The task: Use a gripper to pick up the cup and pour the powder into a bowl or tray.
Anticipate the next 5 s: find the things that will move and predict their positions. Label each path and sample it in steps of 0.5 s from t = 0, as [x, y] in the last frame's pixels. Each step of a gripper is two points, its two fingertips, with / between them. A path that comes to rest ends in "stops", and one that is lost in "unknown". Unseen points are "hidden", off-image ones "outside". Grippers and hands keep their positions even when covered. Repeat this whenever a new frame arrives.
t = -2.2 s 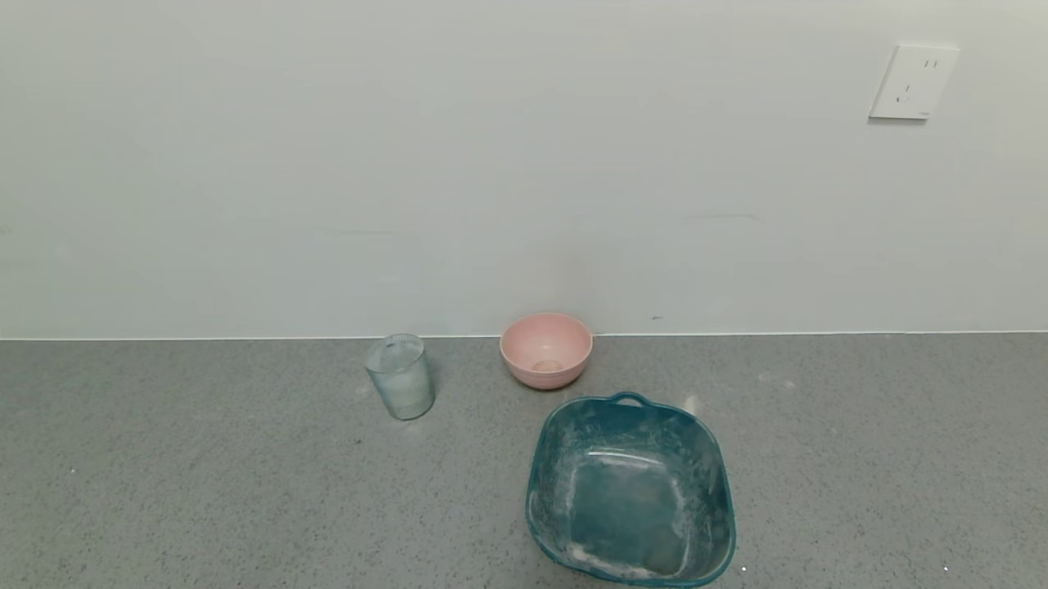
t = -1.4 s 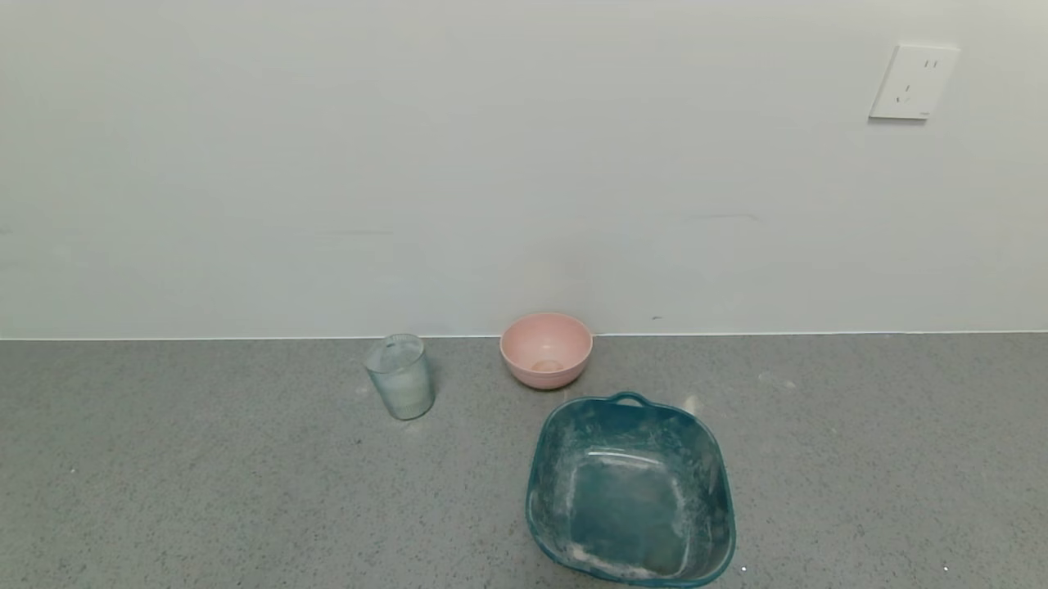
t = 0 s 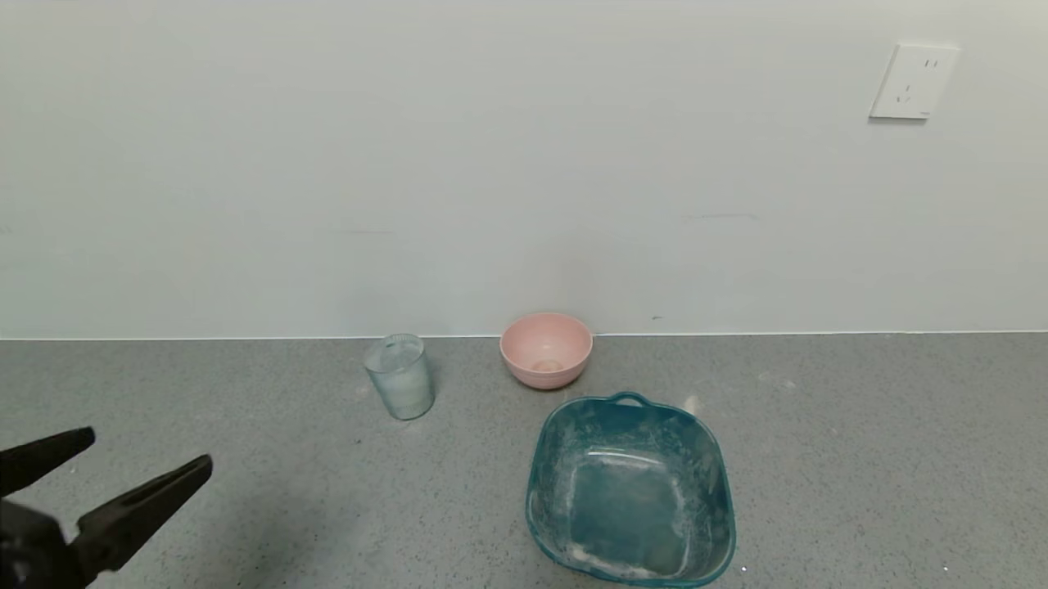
robot's left gripper: [94, 428]/[210, 448] [239, 412]/[324, 424] [289, 425]/[363, 437] [329, 417]/[396, 429] [343, 420]/[407, 430] [353, 410]/[416, 419] [358, 398]/[420, 404] [364, 392]/[425, 398] [367, 382]/[427, 387] stops

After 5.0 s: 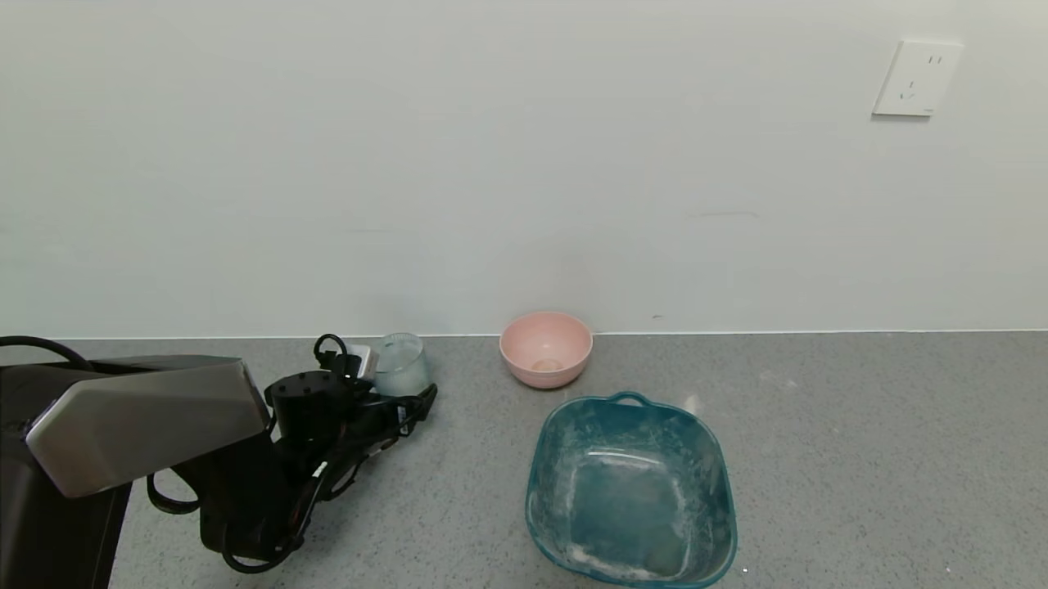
translucent cup: [399, 376] [399, 376] [399, 376] [401, 376] [401, 376] [403, 367] [405, 356] [410, 343] [432, 324] [451, 315] [463, 302]
robot's left gripper: [371, 382]/[430, 387] [372, 382]/[431, 387] [374, 380]/[432, 385] [381, 381]/[424, 384] [381, 381]/[424, 384] [380, 380]/[423, 384] [376, 369]/[421, 373] [382, 347]/[429, 357] [406, 329]/[454, 344] [414, 314]/[461, 337] [416, 295]/[458, 324]

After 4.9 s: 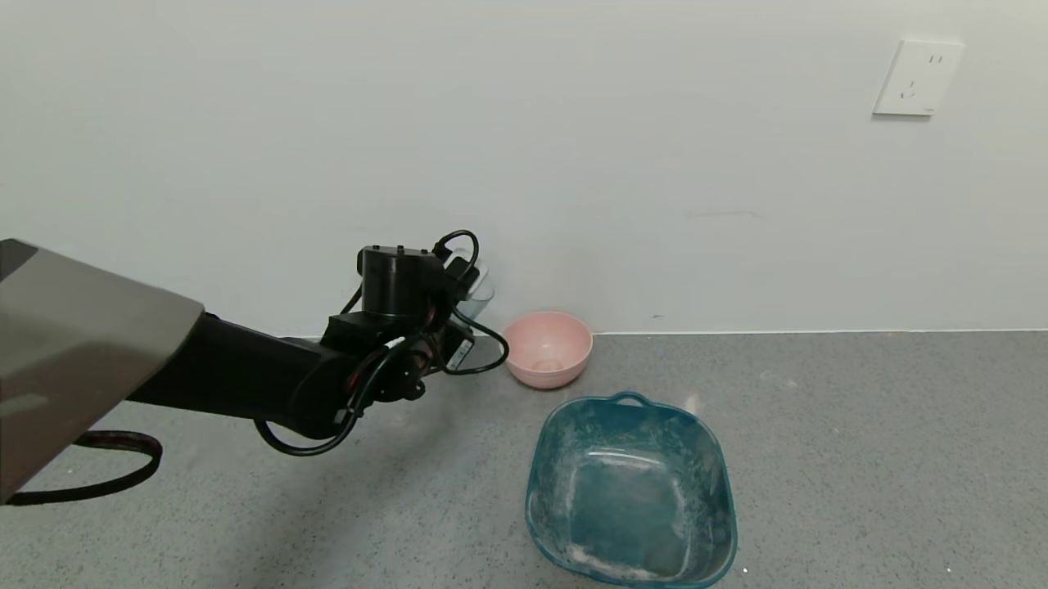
translucent cup: [460, 303] [473, 302] [486, 306] hidden hidden hidden hidden hidden [499, 298] stops
robot's left gripper: [415, 297]/[459, 325] [428, 294]/[465, 326] [449, 297]/[481, 333] [460, 292]/[488, 330] [461, 294]/[484, 334] [463, 292]/[484, 334] [475, 291]/[493, 334] [479, 282]/[492, 326] [481, 276]/[489, 320] stops

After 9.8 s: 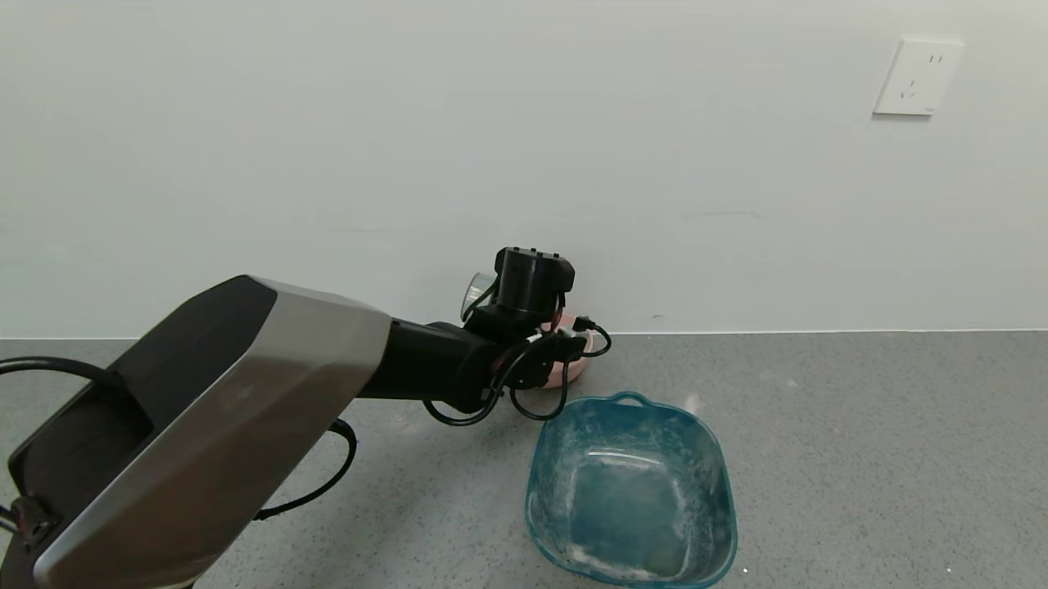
translucent cup: [508, 308] [506, 305] [504, 303] [489, 304] [465, 307] [437, 311] [409, 316] [403, 320] [404, 342] [409, 360] [417, 374]
robot's left gripper: [501, 279]/[487, 323] [500, 278]/[487, 322] [498, 272]/[488, 318] [478, 283]/[480, 330] [442, 289]/[462, 334] [383, 315]/[418, 356] [364, 311]/[413, 342] [369, 327]/[424, 345] [375, 351]/[427, 360] [386, 369]/[435, 372] [395, 382]/[442, 384]

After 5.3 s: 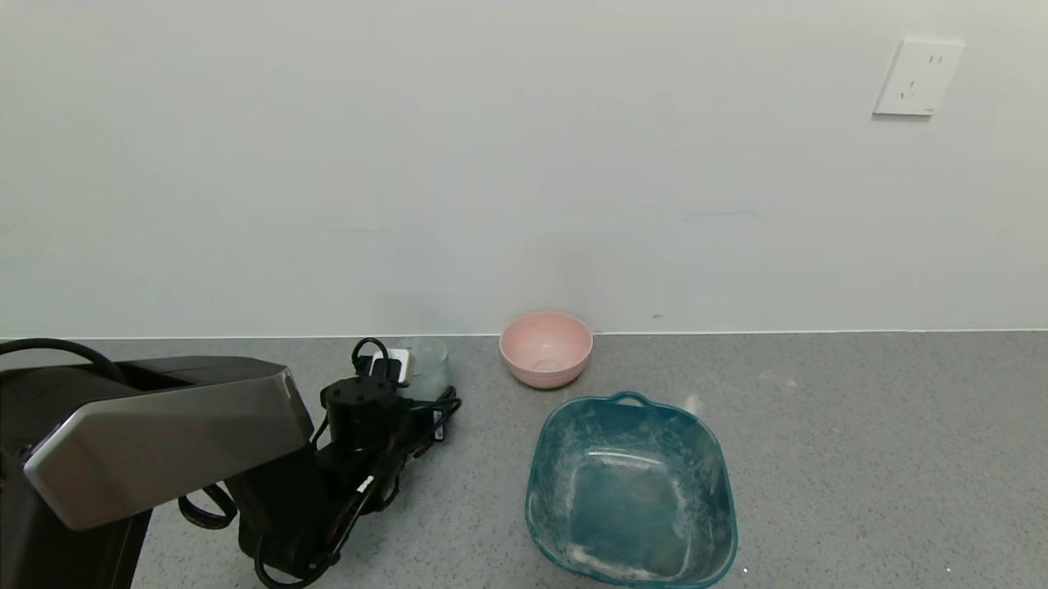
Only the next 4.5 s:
robot's left gripper: [398, 388]/[444, 389] [401, 392]/[446, 393] [398, 395]/[453, 398] [389, 399]/[451, 404] [344, 381]/[420, 387] [238, 380]/[339, 390] [42, 439]/[174, 462] outside outside outside

